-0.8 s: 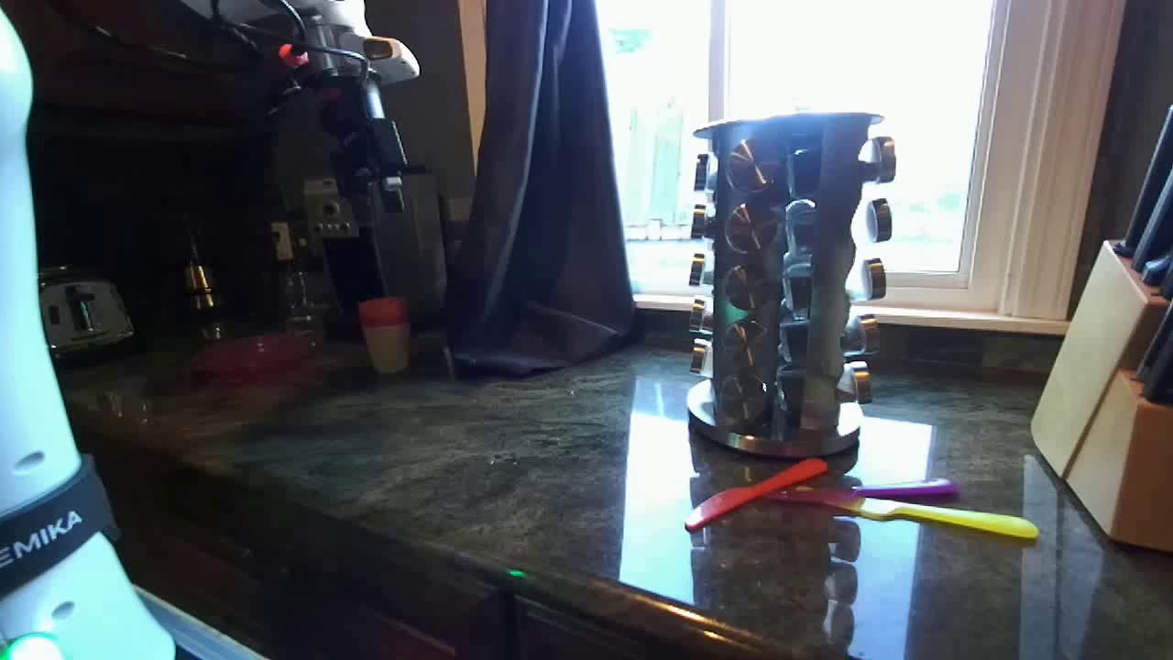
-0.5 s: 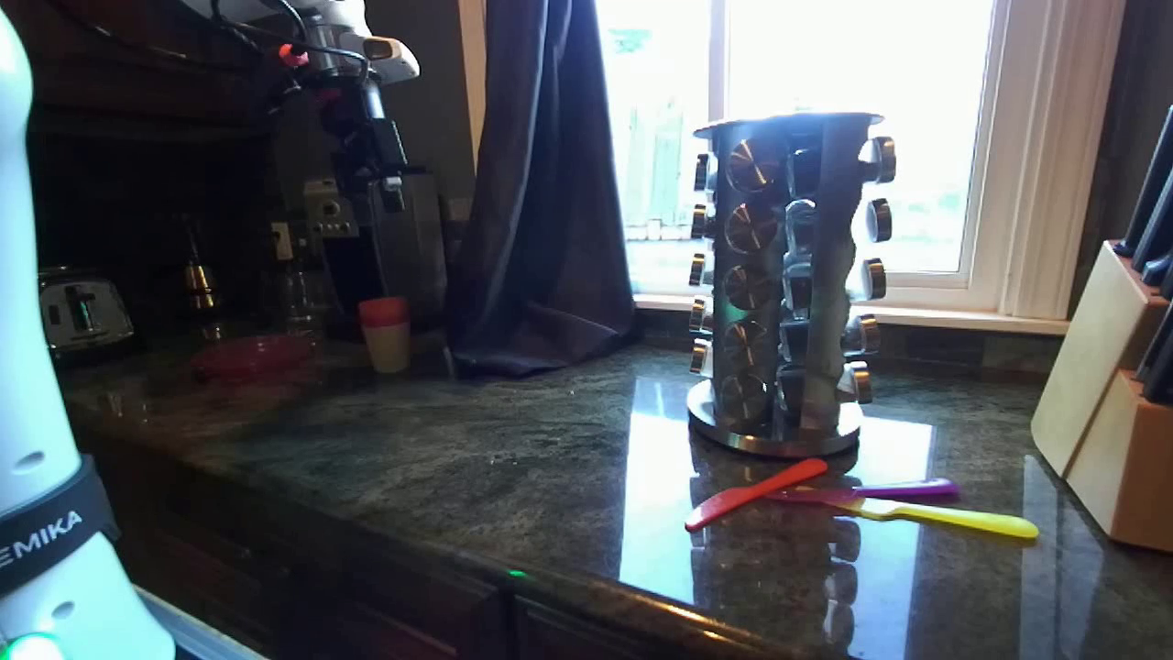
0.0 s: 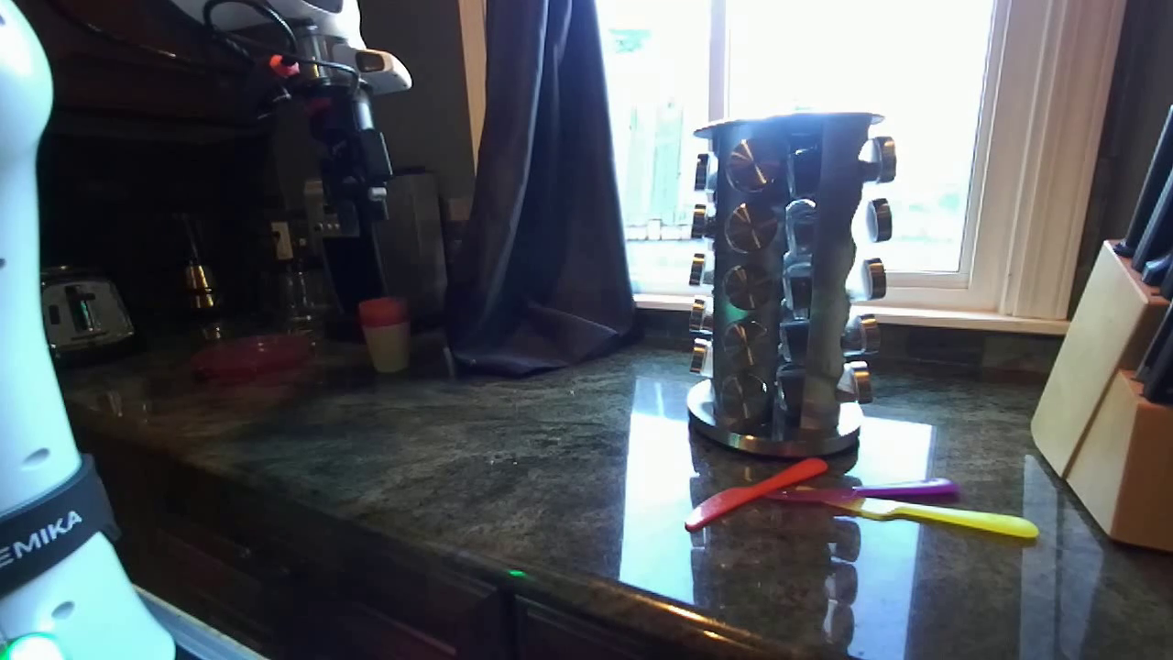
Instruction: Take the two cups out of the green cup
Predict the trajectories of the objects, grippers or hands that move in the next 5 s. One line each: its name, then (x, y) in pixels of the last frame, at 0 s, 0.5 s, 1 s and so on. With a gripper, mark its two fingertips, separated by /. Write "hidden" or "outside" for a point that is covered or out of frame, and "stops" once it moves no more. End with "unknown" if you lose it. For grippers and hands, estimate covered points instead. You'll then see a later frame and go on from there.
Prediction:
green cup: (387, 346) (387, 346) (387, 346) (387, 346) (387, 346) (387, 346) (387, 346) (382, 340) (375, 326) (378, 331) (385, 345)
pink cup: (385, 335) (385, 335) (385, 335) (385, 335) (385, 335) (385, 335) (385, 335) (380, 329) (372, 314) (363, 290) (358, 270)
orange cup: (383, 326) (383, 326) (383, 326) (383, 326) (383, 326) (383, 326) (383, 326) (379, 320) (370, 305) (361, 281) (355, 260)
gripper: (382, 221)/(355, 231) (379, 248)/(358, 246) (387, 276)/(370, 268) (385, 288)/(375, 282) (385, 301)/(377, 296) (388, 307)/(383, 304) (392, 311)/(386, 307) (388, 310)/(388, 309) (375, 291)/(374, 290) (367, 265)/(367, 264) (357, 238)/(356, 237)

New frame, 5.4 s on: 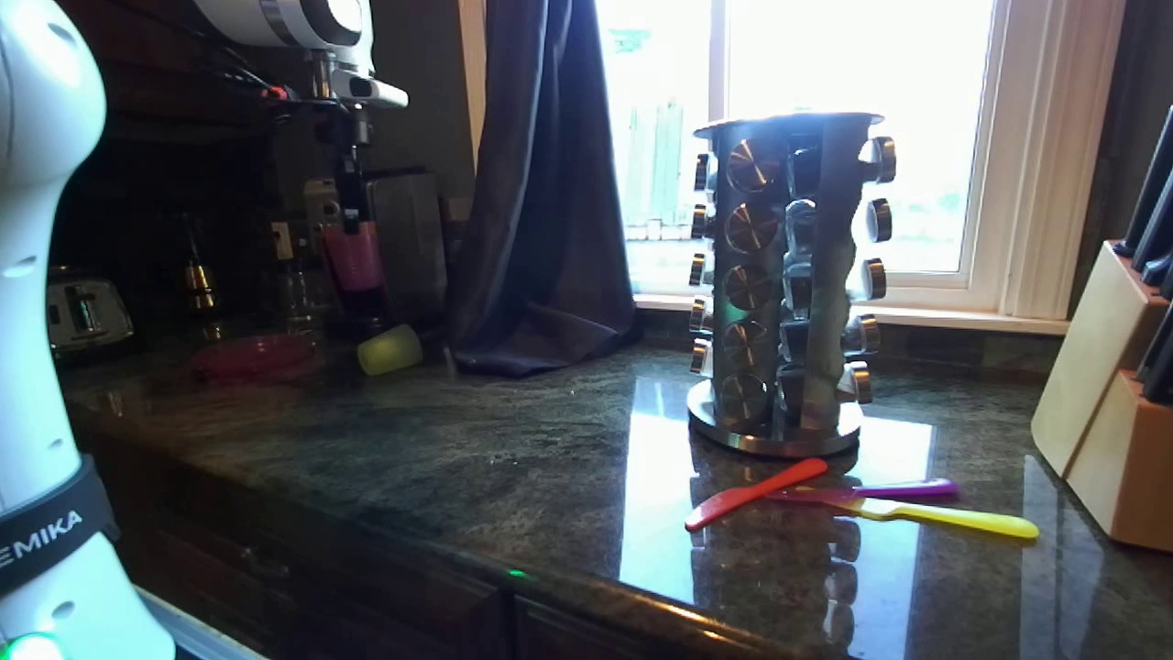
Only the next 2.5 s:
green cup: (388, 350) (387, 350) (381, 348) (371, 346) (356, 344) (346, 343)
pink cup: (356, 260) (321, 271) (313, 296) (303, 326) (297, 346) (297, 348)
orange cup: (352, 249) (319, 260) (311, 285) (302, 315) (295, 336) (295, 339)
gripper: (356, 232)/(356, 232) (328, 240)/(327, 240) (325, 267)/(324, 267) (312, 301)/(311, 300) (312, 319)/(311, 319) (321, 314)/(304, 309)

